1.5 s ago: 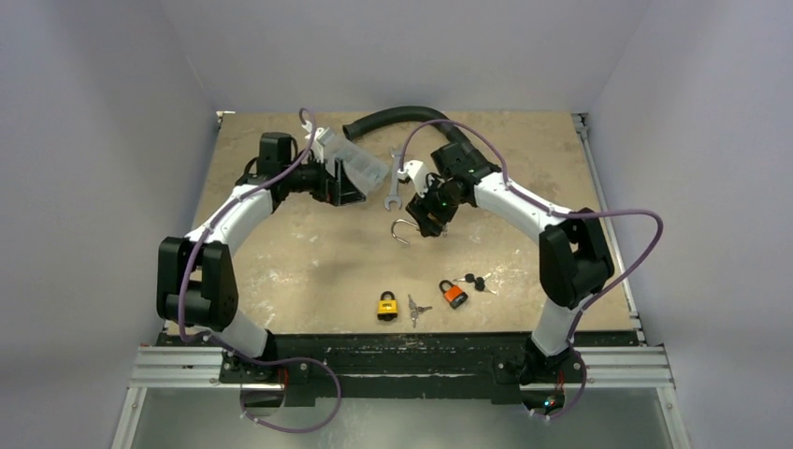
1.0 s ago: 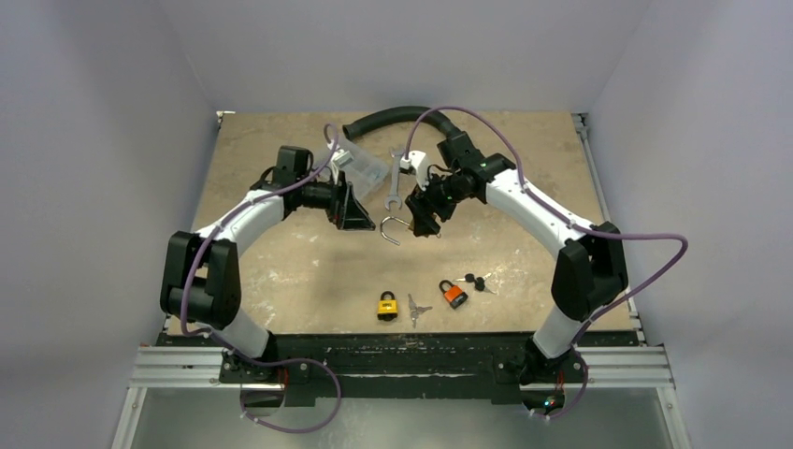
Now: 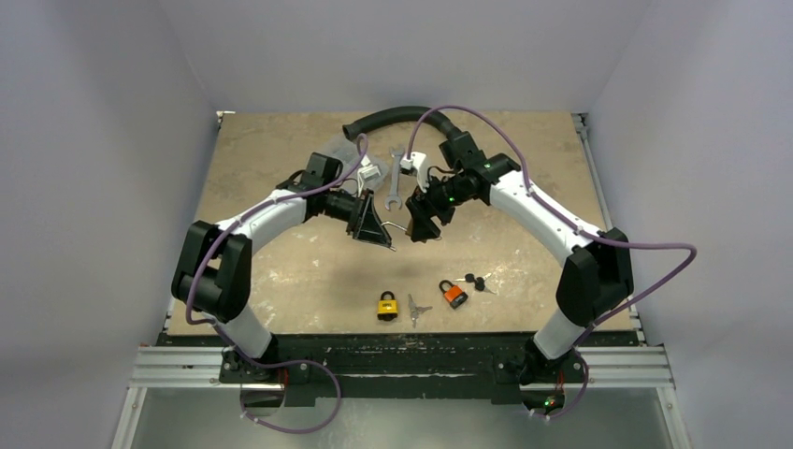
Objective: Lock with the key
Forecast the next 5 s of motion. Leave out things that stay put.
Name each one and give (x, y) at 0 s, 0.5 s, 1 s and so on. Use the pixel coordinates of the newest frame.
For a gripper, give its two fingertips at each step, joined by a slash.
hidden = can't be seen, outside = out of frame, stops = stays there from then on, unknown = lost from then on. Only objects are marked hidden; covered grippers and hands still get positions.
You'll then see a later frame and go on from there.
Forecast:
large brass padlock: (406, 232) (405, 234) (403, 237) (405, 227) (408, 214) (407, 204) (405, 196) (405, 195) (405, 195) (406, 195) (409, 201)
small silver key: (437, 238) (429, 242) (420, 245) hidden hidden hidden hidden hidden hidden hidden hidden
robot's left gripper: (391, 239)/(392, 243) (393, 241)/(394, 242) (393, 238)/(394, 239) (393, 227)/(393, 229) (398, 214)/(398, 215) (395, 194)/(394, 194) (391, 191)/(389, 191) (390, 190)/(389, 191) (391, 191)/(389, 191) (393, 190)/(391, 191) (380, 177)/(380, 183)
robot's right gripper: (412, 237)/(422, 218) (411, 241)/(419, 221) (409, 226)/(420, 198) (412, 232)/(421, 206) (410, 244)/(416, 220) (402, 219)/(402, 207) (405, 210)/(404, 203) (408, 214)/(404, 204) (403, 209)/(401, 202) (400, 206)/(398, 203) (409, 212)/(407, 208)

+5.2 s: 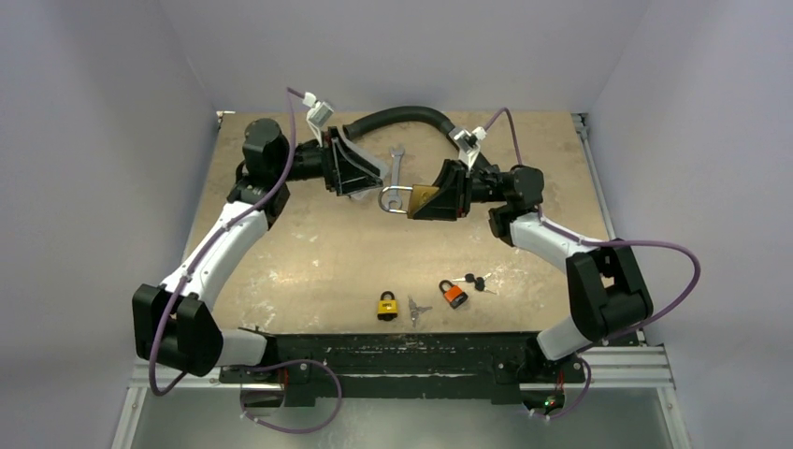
large brass padlock: (413, 201) (413, 202) (414, 202) (414, 205) (416, 205) (417, 210) (424, 218) (427, 223) (425, 218) (423, 213) (421, 202)
robot's left gripper: (379, 170)/(382, 180) (372, 190)/(378, 206) (378, 196)/(380, 212) (388, 203)/(389, 209) (392, 204)/(392, 207) (395, 209)/(395, 211) (408, 216)/(408, 218) (415, 228)/(415, 231) (417, 227)/(417, 229) (421, 215)/(422, 217) (410, 201)/(413, 206)
robot's right gripper: (413, 213)/(410, 209) (413, 214)/(411, 210) (414, 214)/(413, 210) (413, 218)/(411, 214) (414, 217)/(412, 213) (415, 222)/(413, 218) (419, 230)/(417, 226) (425, 239)/(421, 234) (424, 240)/(420, 236) (419, 227)/(416, 224) (417, 215)/(415, 212)

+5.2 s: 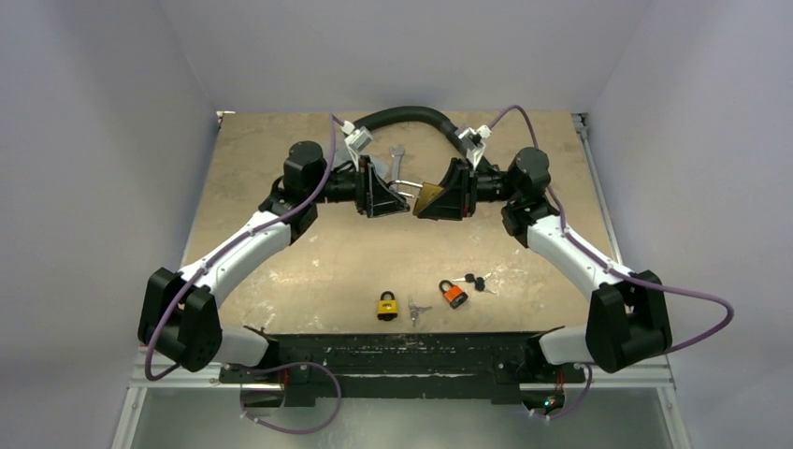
robot's left gripper: (405, 199)/(409, 206) (393, 187)/(399, 204) (391, 188)/(397, 202) (397, 190)/(397, 194) (400, 195)/(401, 197) (401, 199)/(401, 200) (401, 201)/(401, 203) (405, 205)/(406, 206) (412, 213)/(412, 215) (404, 211)/(404, 213) (408, 194)/(410, 202)
robot's right gripper: (418, 212)/(416, 208) (419, 213)/(417, 209) (421, 215)/(419, 211) (421, 214)/(419, 210) (423, 212)/(422, 208) (423, 212)/(423, 207) (422, 213)/(420, 209) (420, 215)/(418, 211) (425, 221)/(421, 217) (417, 222)/(415, 218) (399, 217)/(399, 212)

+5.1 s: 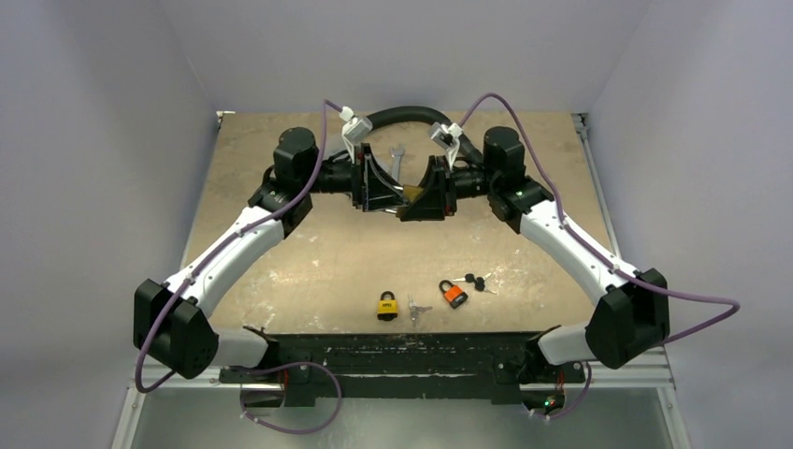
large brass padlock: (408, 198) (418, 185) (416, 188) (409, 197) (409, 197) (409, 197) (398, 184) (376, 171) (347, 213) (318, 274) (318, 304)
small silver key: hidden hidden hidden (431, 212) (430, 212) (429, 210) (426, 207) (426, 204) (414, 215) (396, 230) (394, 236)
robot's left gripper: (407, 192)/(409, 199) (400, 177)/(402, 187) (399, 182)/(399, 183) (392, 188)/(392, 189) (392, 190)/(392, 191) (392, 189)/(392, 190) (385, 183)/(385, 184) (363, 161)/(363, 163) (334, 206)/(335, 207) (311, 269)/(312, 271) (315, 295)/(315, 297)
robot's right gripper: (400, 215)/(399, 210) (413, 200)/(412, 195) (415, 206)/(412, 191) (428, 202)/(428, 191) (430, 210)/(430, 200) (429, 208)/(429, 205) (429, 207)/(429, 206) (431, 206)/(431, 206) (422, 208)/(422, 207) (400, 232)/(400, 231) (399, 236)/(399, 235)

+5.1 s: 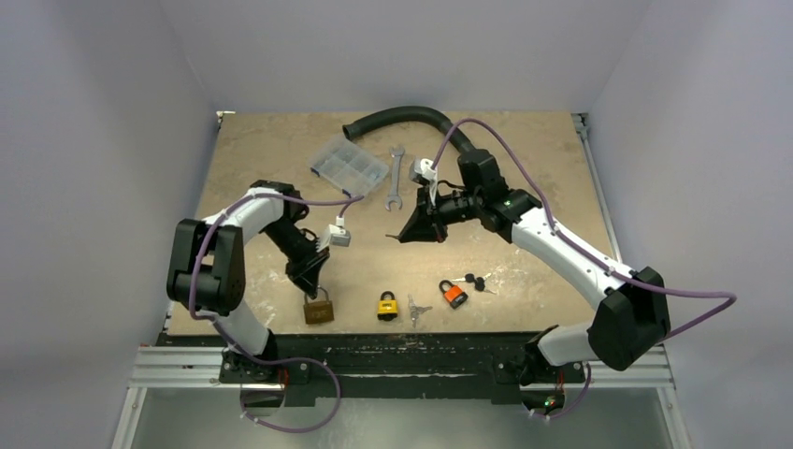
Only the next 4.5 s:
large brass padlock: (318, 308) (327, 298) stops
small silver key: (394, 237) (390, 247) (384, 260) (371, 276) (355, 298) stops
robot's left gripper: (316, 295)/(316, 297) (325, 281)/(325, 284) (327, 266)/(332, 279) (297, 216)/(312, 229) (298, 203)/(315, 211) (296, 196)/(313, 205) (296, 196)/(313, 205) (297, 200)/(313, 209) (309, 208)/(328, 225) (282, 210)/(313, 222)
robot's right gripper: (399, 237)/(399, 236) (396, 248)/(396, 247) (388, 260)/(388, 259) (376, 275)/(375, 274) (358, 296)/(358, 295) (358, 300)/(358, 299) (356, 305)/(355, 294) (353, 285)/(351, 256) (407, 231)/(421, 197) (484, 211)/(513, 200)

